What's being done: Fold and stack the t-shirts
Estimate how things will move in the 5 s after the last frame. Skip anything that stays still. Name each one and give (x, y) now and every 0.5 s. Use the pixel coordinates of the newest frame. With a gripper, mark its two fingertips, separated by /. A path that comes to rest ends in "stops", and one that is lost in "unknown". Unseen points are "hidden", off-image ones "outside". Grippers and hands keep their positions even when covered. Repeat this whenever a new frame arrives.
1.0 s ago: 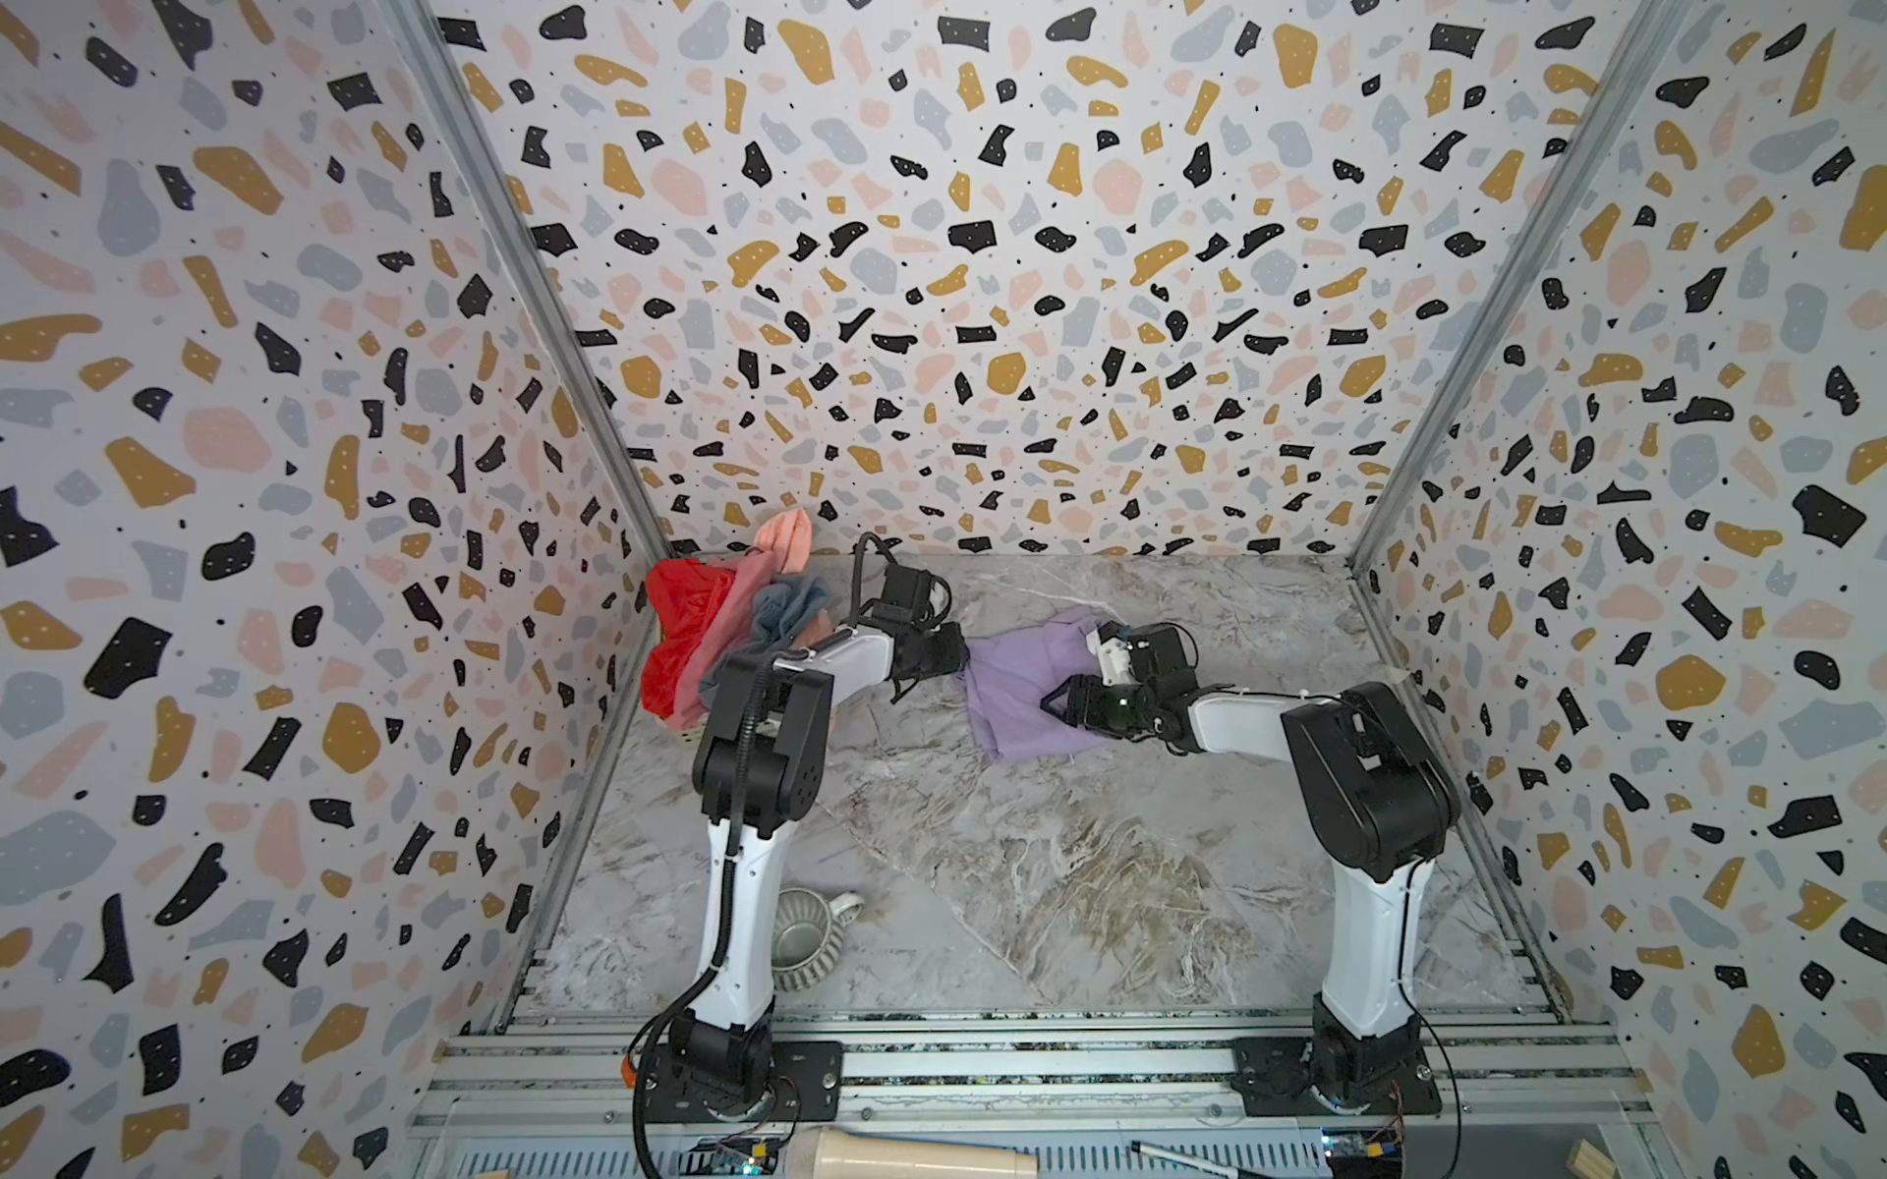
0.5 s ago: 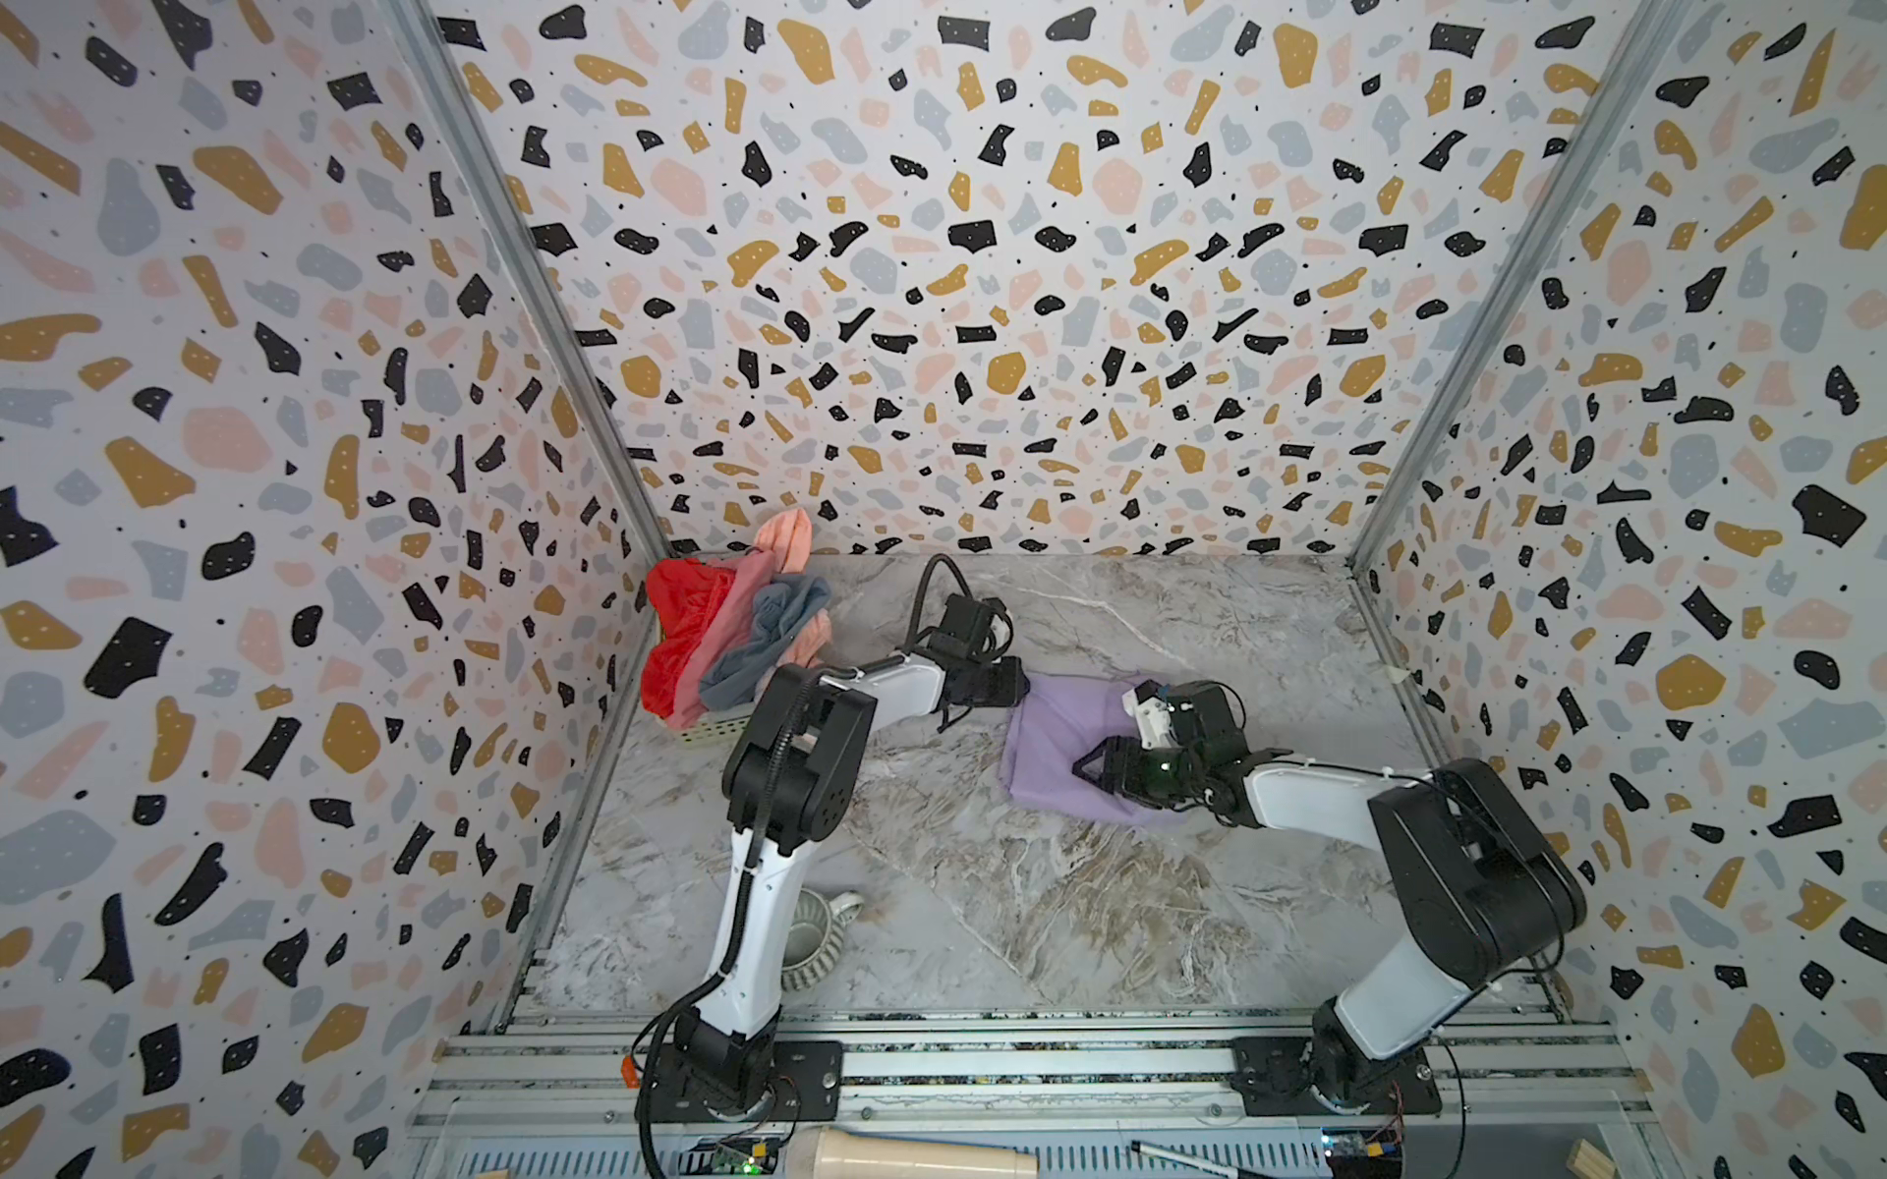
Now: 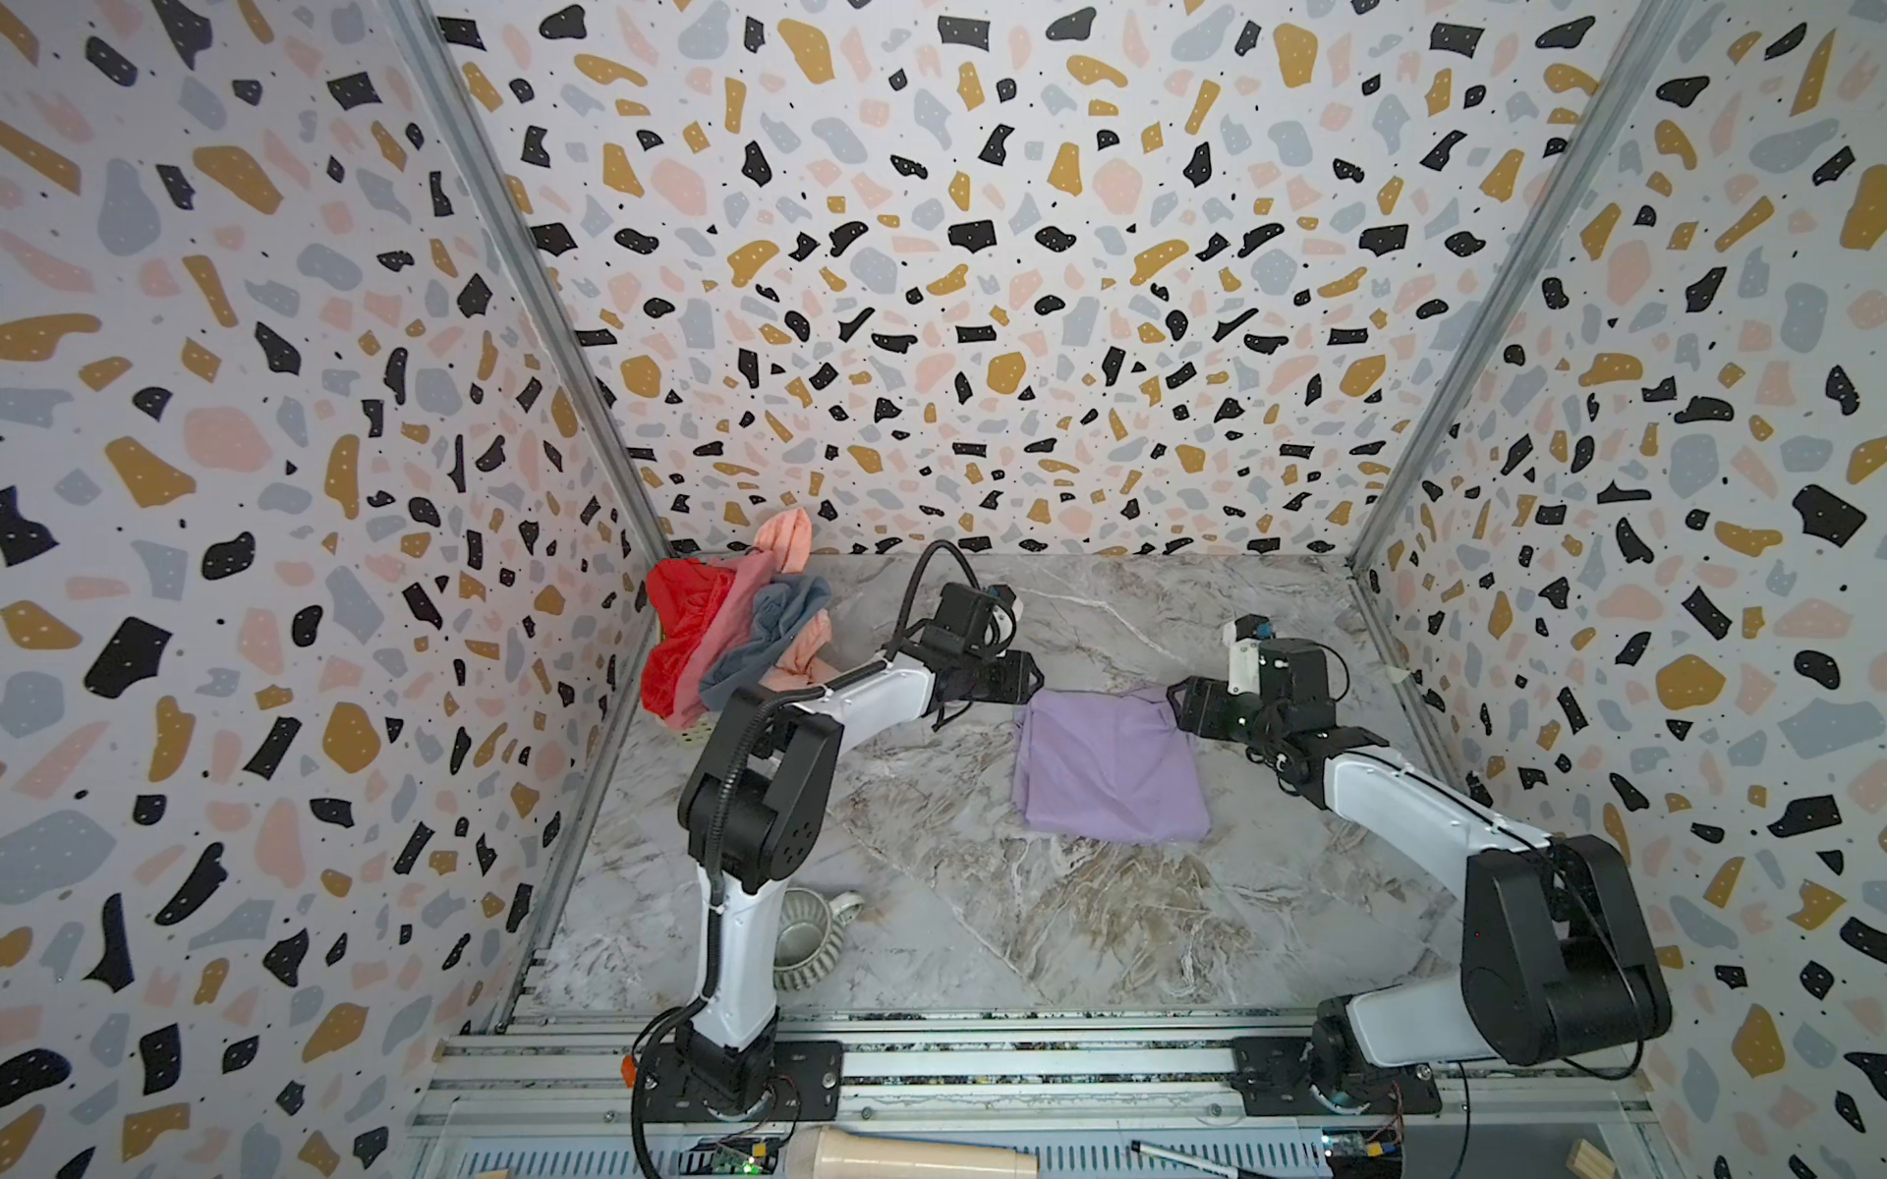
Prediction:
purple t-shirt: (1112, 766) (1112, 766) (1107, 758) (1097, 737) (1084, 726) (1081, 722) (1103, 720) (1206, 707) (1275, 756) (1344, 805) (1383, 827)
robot's left gripper: (1023, 680)/(1047, 682) (1035, 704)/(1057, 708) (1053, 692)/(1053, 692) (1044, 659)/(1044, 659) (1000, 660)/(1014, 659) (975, 657)/(1003, 656) (953, 648)/(998, 652) stops
robot's right gripper: (1168, 692)/(1209, 699) (1143, 721)/(1178, 720) (1150, 708)/(1153, 707) (1155, 678)/(1158, 677) (1120, 659)/(1145, 663) (1135, 644)/(1174, 650) (1069, 704)/(1110, 706) (1201, 689)/(1235, 716) (1382, 788)/(1388, 839) (1429, 817)/(1421, 869) (1379, 797)/(1384, 850)

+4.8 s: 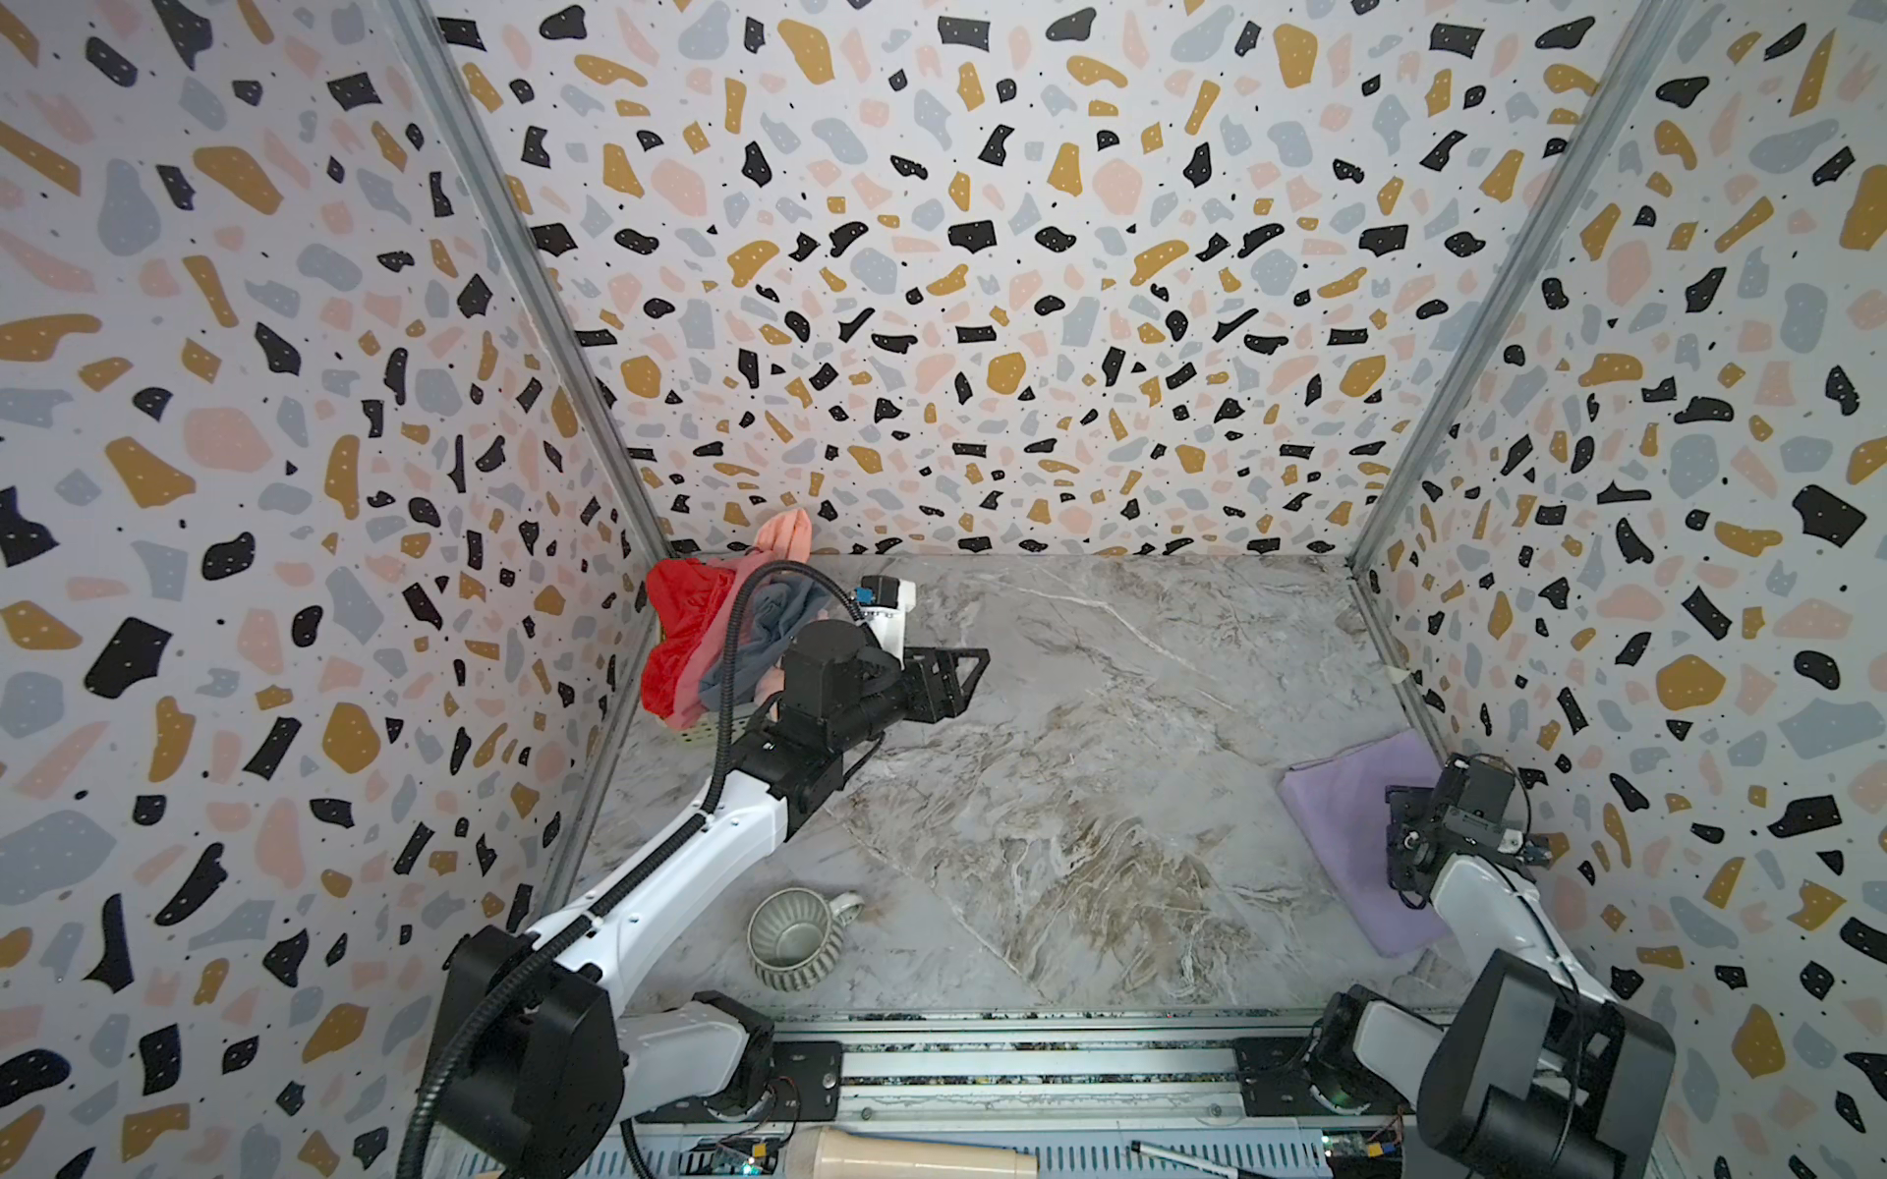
robot's left gripper: (945, 652)/(992, 656) (946, 652)/(992, 655) (944, 651)/(991, 654) (893, 654)/(954, 655) (687, 707)/(764, 672) (677, 742)/(752, 713) stops
robot's right gripper: (1408, 803)/(1408, 857) (1342, 794)/(1347, 845) (1358, 780)/(1352, 829) (1365, 666)/(1396, 726) (1319, 650)/(1387, 687) (1272, 663)/(1344, 680) (1265, 686)/(1337, 696) (1271, 691)/(1341, 698) (1239, 736)/(1310, 739) (1238, 719)/(1310, 721) (1236, 720)/(1308, 722)

